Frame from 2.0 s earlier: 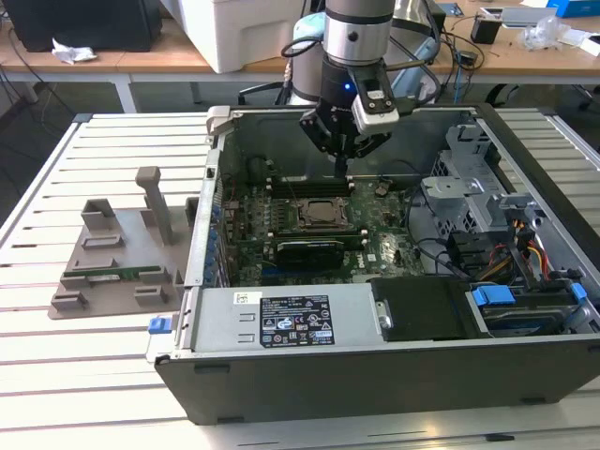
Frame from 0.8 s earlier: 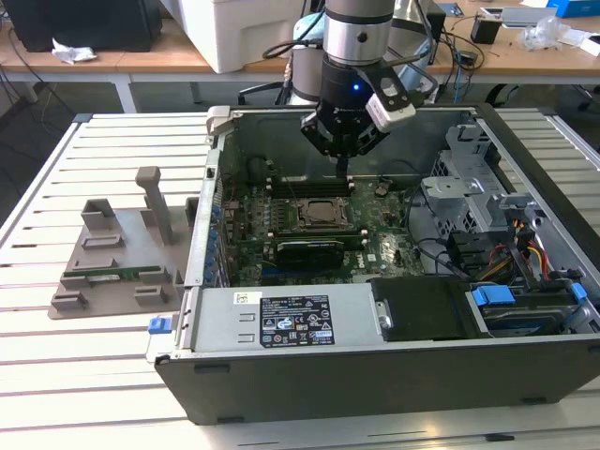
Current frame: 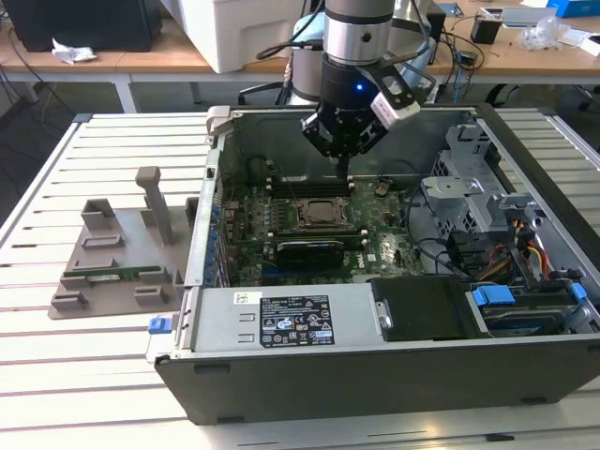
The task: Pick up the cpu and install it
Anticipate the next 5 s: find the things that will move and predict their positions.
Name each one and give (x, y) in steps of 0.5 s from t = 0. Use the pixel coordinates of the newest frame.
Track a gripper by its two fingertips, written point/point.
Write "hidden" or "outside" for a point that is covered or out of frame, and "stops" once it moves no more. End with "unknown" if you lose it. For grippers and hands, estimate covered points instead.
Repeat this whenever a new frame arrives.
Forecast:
gripper: (340, 175)/(340, 175) (341, 175)/(340, 175) (338, 175)/(338, 175) (328, 175)/(328, 175) (313, 175)/(313, 175) (298, 175)/(297, 176) (279, 175)/(278, 175) (273, 172)/(273, 172) (273, 171)/(273, 171) (278, 172)/(278, 172) (288, 172)/(288, 172)

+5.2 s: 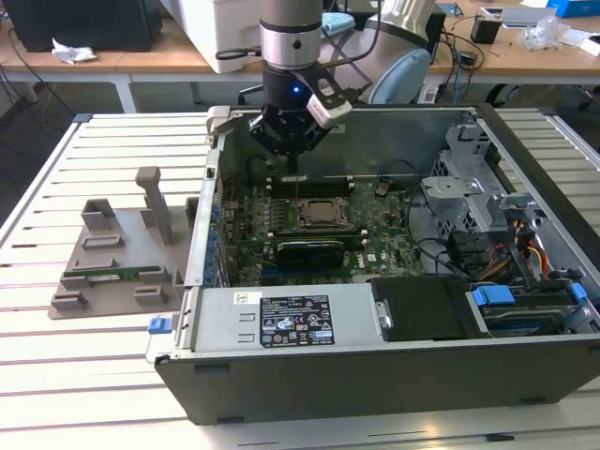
metal CPU socket lever: (297, 183) (306, 185) (317, 190) (317, 190) (317, 190) (317, 190) (317, 190) (317, 191) (318, 194) stops
gripper: (291, 172)/(291, 172) (301, 172)/(300, 172) (307, 172)/(307, 172) (307, 173)/(307, 173) (307, 173)/(306, 173) (307, 178)/(306, 178) (306, 184)/(306, 184) (309, 188)/(308, 188) (318, 191)/(318, 191) (322, 193)/(322, 193) (325, 194)/(324, 194)

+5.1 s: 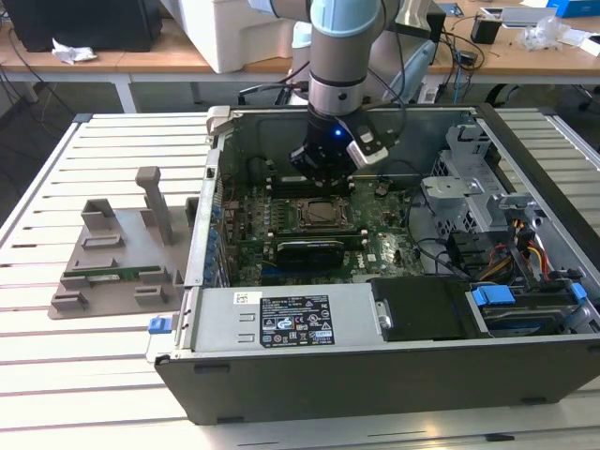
gripper: (325, 195)/(325, 195) (326, 196)/(325, 196) (326, 197)/(326, 197) (330, 197)/(329, 197) (331, 194)/(331, 194) (333, 203)/(333, 203) (335, 198)/(334, 198) (336, 187)/(336, 187) (336, 187)/(336, 187) (336, 187)/(336, 187) (337, 192)/(337, 192)

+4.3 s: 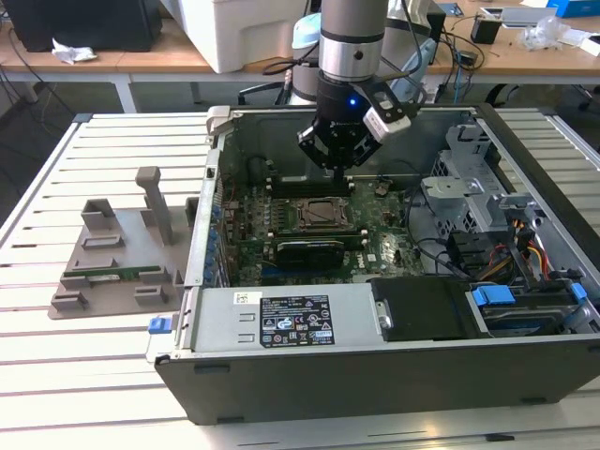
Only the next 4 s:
gripper: (336, 187)/(336, 187) (336, 188)/(336, 188) (338, 200)/(338, 200) (338, 201)/(337, 201) (328, 214)/(327, 214) (311, 221)/(310, 221) (305, 227)/(305, 227) (299, 232)/(299, 232) (296, 231)/(296, 231)

